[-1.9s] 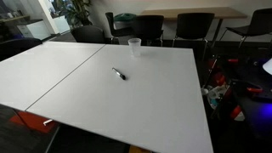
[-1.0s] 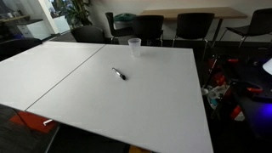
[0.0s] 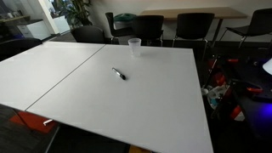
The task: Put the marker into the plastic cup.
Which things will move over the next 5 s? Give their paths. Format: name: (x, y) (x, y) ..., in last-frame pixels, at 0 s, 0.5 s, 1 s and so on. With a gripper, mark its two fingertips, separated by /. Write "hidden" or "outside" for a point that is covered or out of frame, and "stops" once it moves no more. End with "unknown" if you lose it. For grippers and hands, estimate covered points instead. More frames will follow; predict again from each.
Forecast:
gripper: outside outside (154, 16)/(141, 19) (151, 18)/(138, 21) (149, 26)/(135, 29) (143, 42)/(130, 46) (131, 51)/(117, 56) (124, 60)/(110, 64) (123, 66)/(110, 70) (123, 68)/(110, 73) (121, 72)/(112, 75)

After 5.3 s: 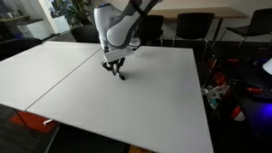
black and white marker: (119, 74) (116, 74) (113, 61) (118, 43) (125, 32) (126, 29) (130, 29) (133, 28) (134, 28) (135, 29) (134, 33)
gripper: (118, 72)/(113, 74) (115, 73)/(113, 74) (112, 58)/(109, 59) (117, 39)/(114, 40) (125, 25)/(122, 25) (128, 20)/(125, 20) (133, 20)/(130, 20) (139, 19)/(136, 18) (139, 15)/(137, 15) (137, 17)/(134, 17) (133, 23)/(130, 23)

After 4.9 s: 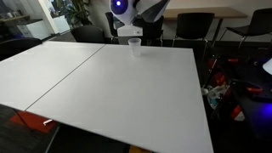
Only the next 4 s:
black and white marker: (134, 31) (133, 36) (134, 38) (136, 40) (135, 43) (135, 47) stops
gripper: (134, 22)/(131, 22) (132, 27)/(130, 27) (134, 30)/(131, 30) (137, 34)/(135, 34) (136, 35)/(133, 35) (138, 34)/(128, 35) (137, 27)/(124, 26) (136, 22)/(120, 20) (135, 26)/(118, 24)

